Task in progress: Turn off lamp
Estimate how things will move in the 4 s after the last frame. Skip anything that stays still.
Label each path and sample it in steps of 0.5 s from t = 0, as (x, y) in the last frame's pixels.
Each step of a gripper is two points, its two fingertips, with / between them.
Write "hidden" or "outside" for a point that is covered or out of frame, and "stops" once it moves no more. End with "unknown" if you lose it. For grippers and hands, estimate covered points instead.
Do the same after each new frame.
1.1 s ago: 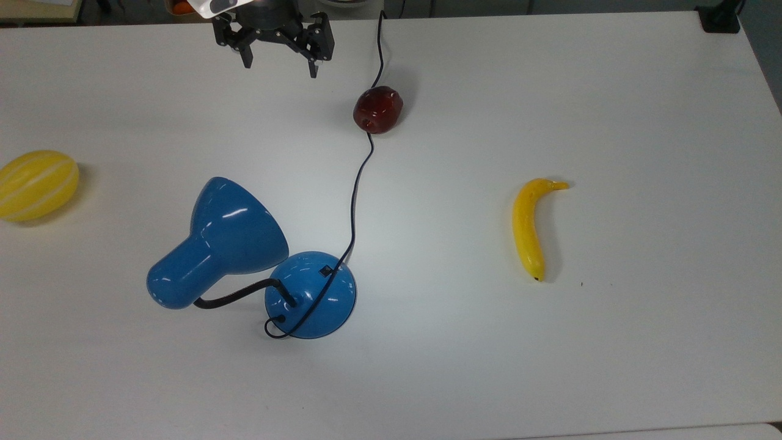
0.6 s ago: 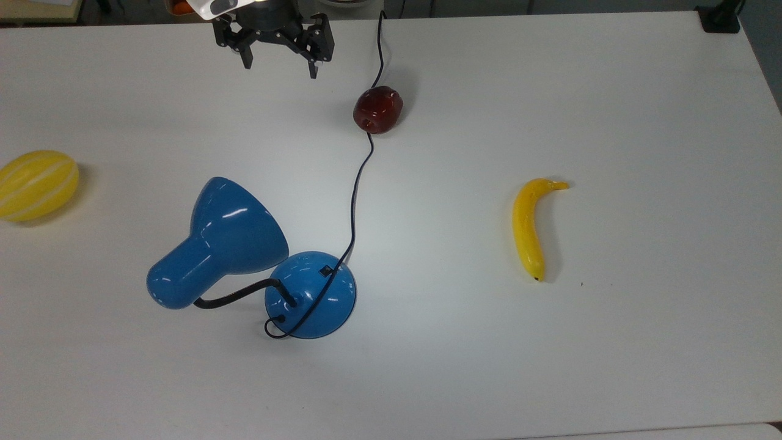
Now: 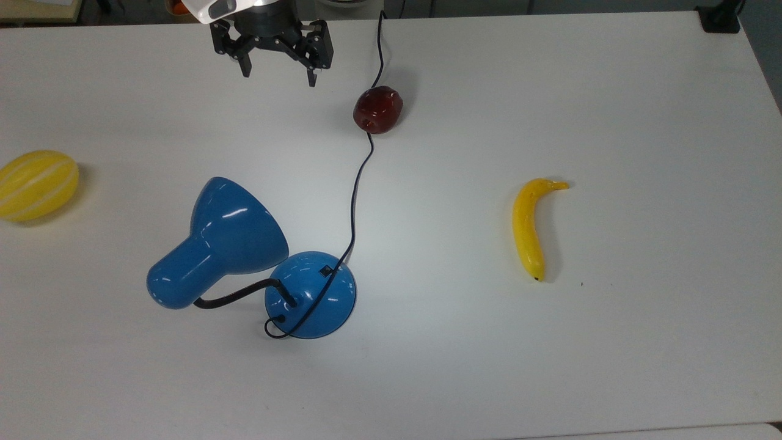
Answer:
robot gripper: (247, 75)/(312, 84) (270, 93)/(294, 96) (287, 126)/(290, 126) (303, 205)/(307, 205) (309, 256)/(312, 256) (313, 265)/(317, 265) (322, 271)/(325, 271) (324, 273)/(328, 273) (321, 254)/(324, 254)

